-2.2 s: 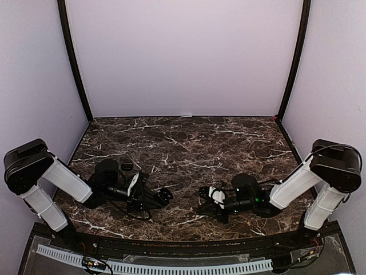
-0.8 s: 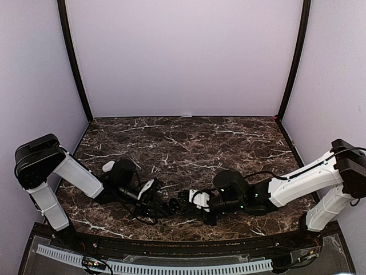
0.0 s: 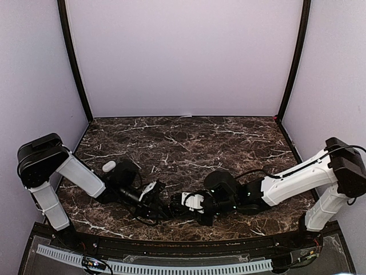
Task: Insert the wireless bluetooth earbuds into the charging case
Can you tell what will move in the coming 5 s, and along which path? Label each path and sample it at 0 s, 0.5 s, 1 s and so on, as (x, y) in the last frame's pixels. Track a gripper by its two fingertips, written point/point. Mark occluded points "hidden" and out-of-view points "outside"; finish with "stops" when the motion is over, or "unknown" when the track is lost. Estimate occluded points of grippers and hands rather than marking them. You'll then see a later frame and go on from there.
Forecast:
black charging case: (175, 210) (175, 210) (175, 212) (174, 215) (173, 217) (174, 216) (174, 216) (172, 218) stops
robot's left gripper: (169, 214)/(167, 218) (169, 215)/(168, 219) (170, 217)/(169, 220) (170, 220)/(169, 223) (170, 221)/(168, 224) (169, 222)/(167, 225) (169, 220)/(167, 224) (169, 222)/(166, 225) (168, 223)/(165, 227) (168, 223)/(166, 226) (170, 220)/(167, 224)
robot's right gripper: (180, 216)/(180, 213) (181, 218)/(181, 215) (181, 219)/(181, 216) (181, 222)/(181, 219) (180, 224)/(179, 221) (179, 224)/(179, 221) (181, 221)/(181, 218) (179, 223)/(179, 219) (177, 226)/(177, 222) (178, 225)/(177, 222) (179, 223)/(179, 219)

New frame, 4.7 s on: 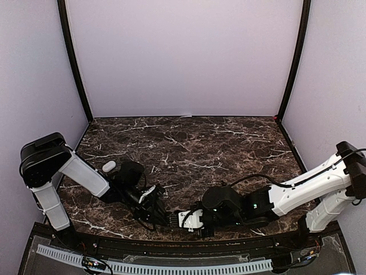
black charging case: (172, 219) (171, 218) (171, 216) (174, 212) (176, 207) (178, 202) (179, 199) (184, 200) (186, 201) (188, 203) (189, 203)
robot's left gripper: (169, 221)/(167, 225) (169, 221)/(166, 224) (169, 220)/(166, 223) (171, 216)/(168, 219) (172, 212)/(170, 215) (174, 208)/(173, 211) (175, 204)/(174, 208) (179, 206)/(178, 209) (182, 206)/(182, 209) (183, 208)/(182, 212) (184, 208)/(183, 212)
robot's right gripper: (179, 224)/(179, 220) (178, 223)/(178, 219) (176, 222)/(176, 216) (175, 214)/(176, 201) (188, 193)/(192, 177) (196, 185)/(203, 173) (200, 179)/(216, 163) (203, 183)/(216, 169) (203, 184)/(209, 176) (199, 193)/(202, 185) (198, 198)/(200, 189)

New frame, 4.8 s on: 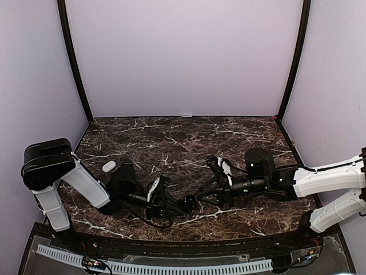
black charging case: (189, 204) (189, 202) (189, 201) (189, 201) (190, 201) (190, 202) (191, 202) (197, 199) (201, 195) stops
robot's left gripper: (184, 209)/(183, 213) (184, 208)/(183, 212) (185, 208)/(184, 211) (186, 207)/(185, 210) (186, 206)/(185, 210) (186, 208)/(184, 212) (187, 208)/(185, 213) (183, 199)/(176, 221) (160, 173)/(168, 189) (183, 188)/(187, 201) (190, 192)/(190, 204)
robot's right gripper: (198, 198)/(199, 190) (199, 197)/(200, 189) (197, 204)/(197, 198) (197, 205)/(198, 197) (201, 199)/(203, 188) (194, 201)/(195, 194) (194, 198)/(194, 196) (201, 196)/(202, 194) (206, 191)/(207, 189) (204, 188)/(205, 186) (201, 192)/(201, 190)

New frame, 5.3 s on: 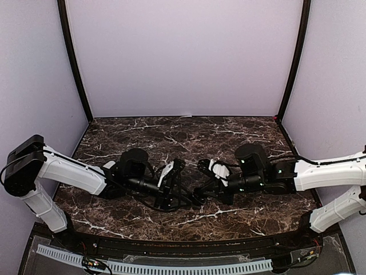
black charging case: (198, 197) (197, 199) (197, 200) (190, 205) (176, 184) (166, 181) stops
robot's left gripper: (191, 194)/(190, 204) (194, 198)/(193, 206) (194, 203)/(193, 208) (187, 209)/(187, 214) (171, 188)/(171, 192) (164, 185)/(165, 189) stops
robot's right gripper: (200, 192)/(200, 190) (198, 193)/(198, 191) (198, 196)/(199, 191) (199, 188)/(202, 180) (218, 174)/(224, 169) (228, 187)/(236, 183) (227, 194)/(236, 189) (228, 191)/(237, 186) (224, 191)/(231, 186) (221, 184)/(226, 181) (220, 183)/(225, 180)

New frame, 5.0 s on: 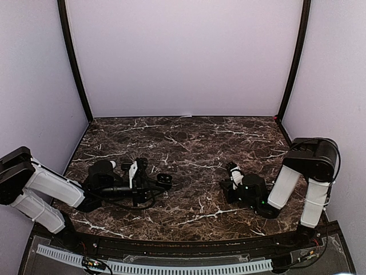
black charging case: (164, 182) (164, 182) (165, 184) (170, 197) (173, 208) (174, 210) (175, 212) (176, 214) (176, 214) (175, 217) (172, 223)
second black earbud: (224, 184) (223, 183) (223, 188) (208, 200) (196, 211) hidden hidden hidden hidden hidden hidden
robot's left gripper: (162, 185)/(163, 189) (162, 185)/(163, 189) (163, 188)/(164, 192) (168, 202)/(167, 207) (171, 212)/(169, 217) (171, 213)/(170, 218) (171, 214)/(170, 219) (171, 215)/(170, 221) (172, 216)/(170, 221) (171, 220)/(170, 225) (170, 228)/(167, 233)
robot's right gripper: (220, 183)/(225, 180) (222, 183)/(225, 181) (222, 187)/(224, 186) (208, 197)/(209, 195) (193, 212)/(193, 208) (182, 217)/(182, 213) (179, 216)/(179, 212) (176, 215)/(176, 211) (175, 215)/(175, 211) (174, 218)/(174, 214) (173, 227)/(172, 223)

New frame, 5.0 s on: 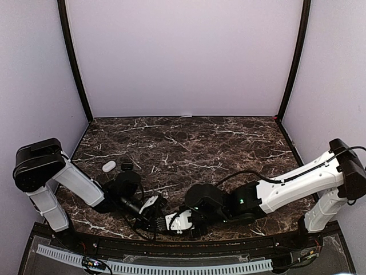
black charging case: (172, 222) (171, 227) (171, 229) (172, 228) (175, 225) (177, 219) (176, 216) (175, 214) (174, 174) (171, 165) (170, 174)
robot's left gripper: (170, 228)/(167, 232) (171, 231)/(168, 235) (171, 232)/(168, 236) (173, 230)/(170, 234) (174, 227)/(171, 231) (173, 221)/(171, 226) (172, 217)/(170, 223) (173, 216)/(171, 221) (170, 171)/(171, 174) (168, 168)/(171, 169) (164, 175)/(172, 174)
robot's right gripper: (173, 226)/(172, 223) (173, 230)/(172, 227) (172, 232)/(171, 228) (176, 238)/(172, 227) (177, 232)/(173, 216) (189, 197)/(190, 194) (179, 212)/(179, 212) (189, 198)/(189, 198) (214, 169)/(214, 169) (225, 165)/(225, 165) (228, 164)/(229, 163)

